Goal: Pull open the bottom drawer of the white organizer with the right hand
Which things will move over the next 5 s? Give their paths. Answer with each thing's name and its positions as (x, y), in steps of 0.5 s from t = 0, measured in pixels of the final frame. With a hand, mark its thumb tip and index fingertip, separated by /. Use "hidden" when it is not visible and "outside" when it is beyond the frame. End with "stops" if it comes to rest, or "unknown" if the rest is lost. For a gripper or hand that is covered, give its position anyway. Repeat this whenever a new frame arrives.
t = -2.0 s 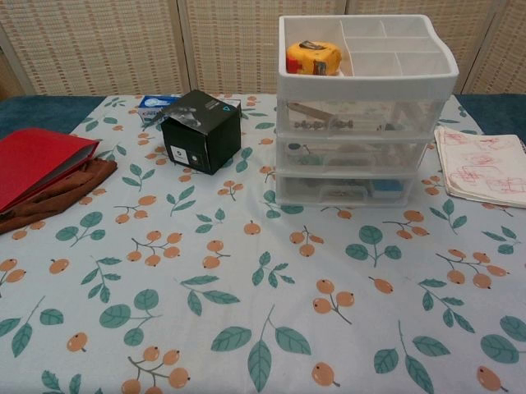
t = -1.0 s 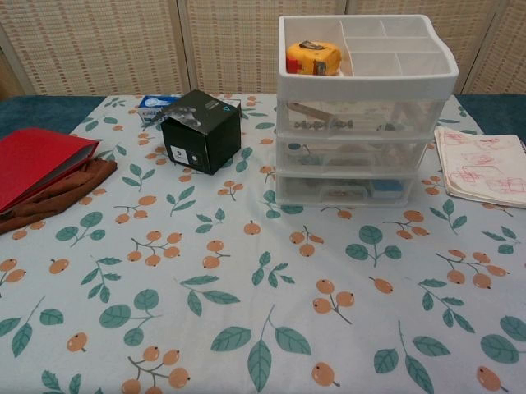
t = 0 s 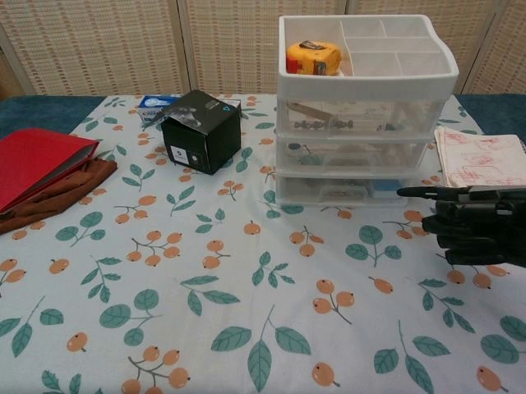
clear plastic drawer: (342, 177) (342, 177) (342, 177) (342, 177) (342, 178) (341, 179) (339, 185) (338, 191) (338, 191) (338, 191) (338, 197)
right robot hand: (423, 223)/(398, 192) (386, 219)/(358, 195) (364, 218)/(335, 196) (351, 218)/(322, 197) (348, 220)/(319, 201) (346, 222)/(317, 203) (345, 230)/(316, 210) (345, 232)/(317, 209) (344, 220)/(317, 190) (372, 218)/(351, 189) (375, 233)/(351, 204)

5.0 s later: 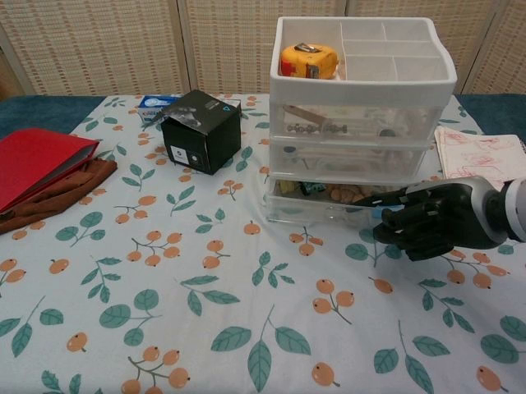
clear plastic drawer: (338, 197) (339, 217) (341, 229) stops
green toy tank: (311, 185) (309, 203) (308, 215) (308, 217) stops
right robot hand: (375, 233)/(351, 204) (384, 262)/(347, 231) (392, 274)/(352, 239) (398, 247)/(362, 206) (398, 223)/(358, 182) (380, 225)/(333, 185) (356, 228)/(307, 192) (340, 225)/(300, 202) (342, 232)/(303, 207) (346, 241)/(308, 212) (339, 231)/(299, 209)

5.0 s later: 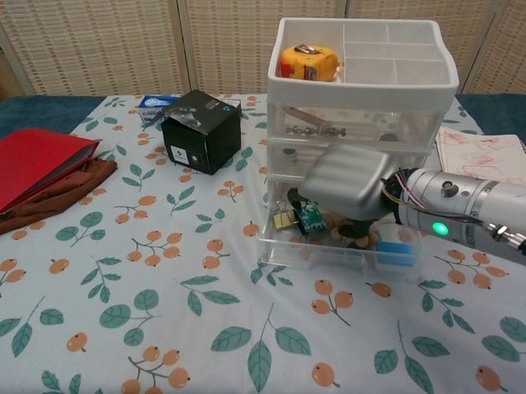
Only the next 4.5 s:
green toy tank: (311, 218) (320, 231) (321, 232) (321, 232) (321, 230) (333, 206) (403, 186) (448, 212) (439, 237) (438, 237)
right robot hand: (339, 230)/(298, 209) (357, 238)/(313, 215) (351, 244)/(299, 211) (341, 243)/(294, 217) (337, 242)/(304, 222) (347, 224)/(320, 204) (419, 207)/(390, 185) (466, 228)/(433, 204) (476, 235)/(430, 197) (510, 211)/(446, 146)

